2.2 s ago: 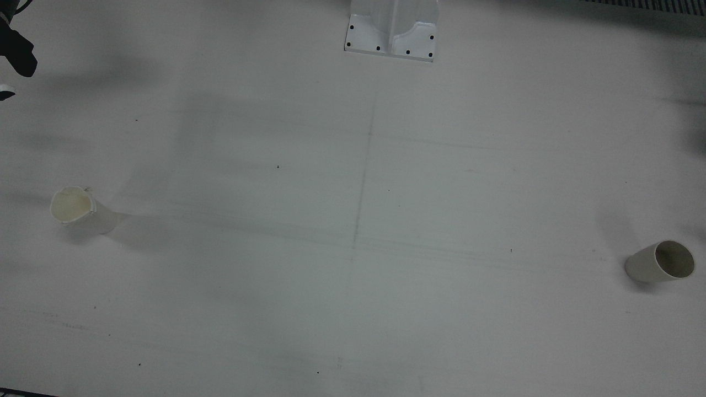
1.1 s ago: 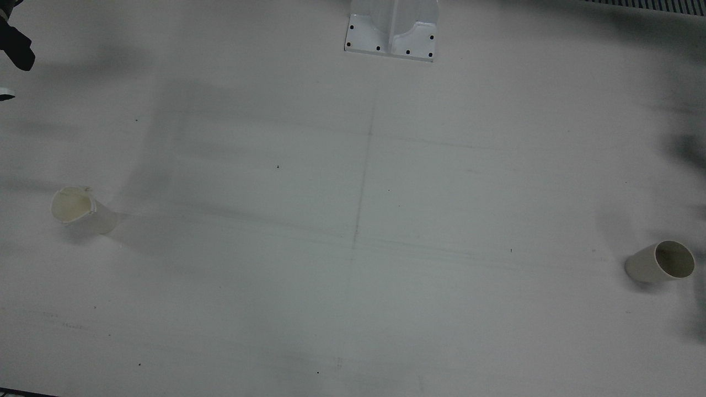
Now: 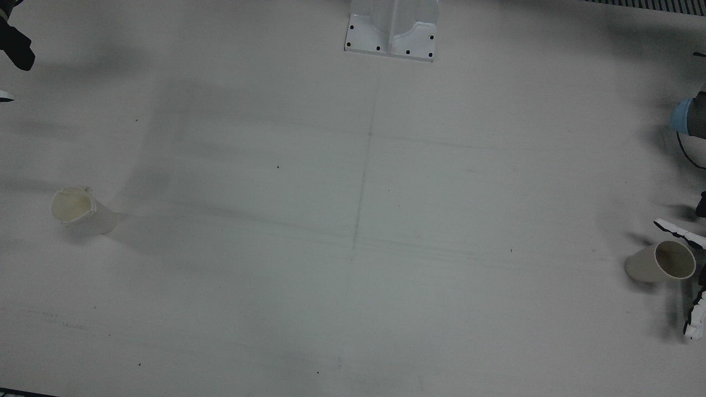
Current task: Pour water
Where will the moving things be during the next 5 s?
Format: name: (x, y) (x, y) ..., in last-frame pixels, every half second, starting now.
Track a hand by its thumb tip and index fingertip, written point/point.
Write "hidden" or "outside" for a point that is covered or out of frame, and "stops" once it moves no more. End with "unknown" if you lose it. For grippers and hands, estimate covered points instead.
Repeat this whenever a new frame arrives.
beige cup: (660, 261) (660, 261) (660, 262) (660, 262) (659, 263) (659, 263) (662, 250) (665, 241) stops
left robot hand: (13, 100)/(0, 143) (12, 95)/(0, 141) (10, 92)/(0, 138) (7, 92)/(0, 137) outside outside outside outside outside (85, 165)/(40, 230) (108, 181)/(69, 241)
right robot hand: (655, 221)/(688, 330) (652, 221)/(683, 329) (646, 222)/(672, 319) (638, 227)/(652, 297) (633, 236)/(646, 285) (629, 247)/(646, 278) (627, 240)/(642, 266) (627, 235)/(640, 257) (630, 234)/(643, 256) stops

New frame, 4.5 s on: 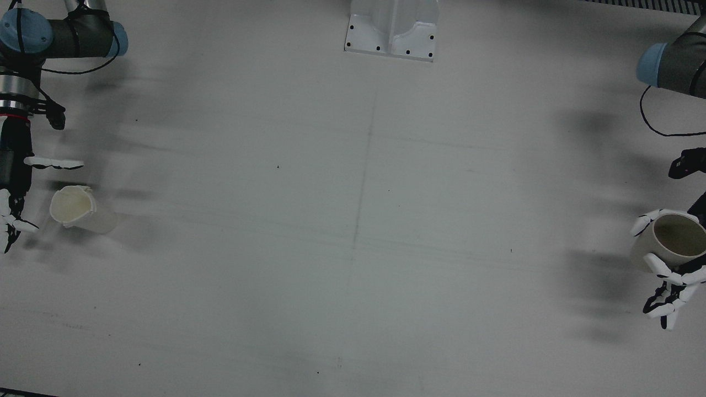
translucent plastic cup: (82, 211) (82, 211) (83, 207) (85, 204) hidden hidden hidden (322, 121) (217, 88) hidden hidden
beige cup: (670, 241) (670, 241) (672, 240) (642, 231) (538, 206) (454, 183) (418, 169) (382, 155) (381, 159) (504, 208) (617, 251)
left robot hand: (84, 164)/(39, 229) (107, 181)/(67, 241) (106, 187)/(83, 232) (97, 187)/(89, 218) outside outside outside (334, 121)/(352, 160) (212, 67)/(223, 109) outside outside
right robot hand: (633, 233)/(645, 256) (633, 233)/(647, 255) (635, 232)/(650, 254) (612, 220)/(618, 245) (529, 186)/(511, 216) (462, 158)/(425, 193) (429, 145)/(390, 182) (397, 132)/(355, 171) (395, 136)/(355, 165) (494, 188)/(477, 214) (585, 235)/(588, 259)

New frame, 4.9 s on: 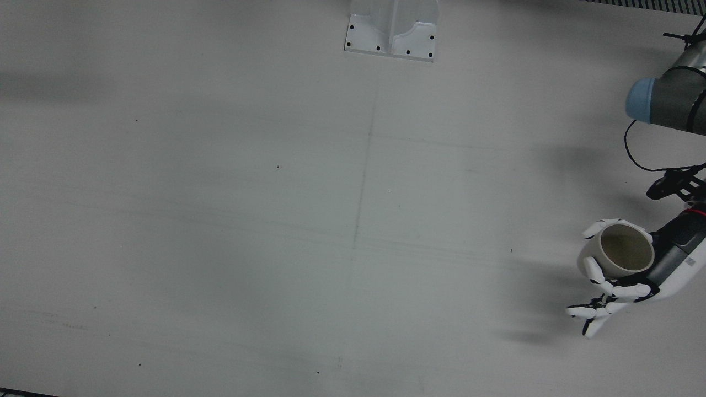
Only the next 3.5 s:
beige cup: (617, 251) hidden hidden hidden (697, 260) (692, 260) (681, 260) (674, 260)
right robot hand: (585, 235)/(588, 259) outside outside outside (683, 218)/(682, 270) (680, 216)/(679, 282) (674, 212)/(673, 304) (670, 210)/(669, 320)

